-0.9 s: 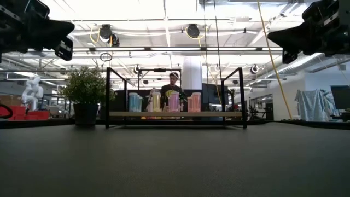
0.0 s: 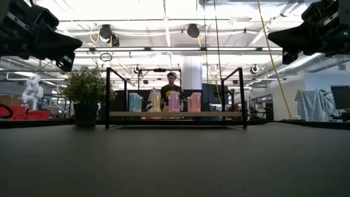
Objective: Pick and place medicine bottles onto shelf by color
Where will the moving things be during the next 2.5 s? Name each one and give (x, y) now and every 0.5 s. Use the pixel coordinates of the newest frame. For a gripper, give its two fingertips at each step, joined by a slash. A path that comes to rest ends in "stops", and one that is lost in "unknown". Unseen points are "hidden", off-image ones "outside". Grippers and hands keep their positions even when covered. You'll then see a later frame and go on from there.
left gripper: (82, 42)/(81, 43) (83, 51)/(82, 51) stops

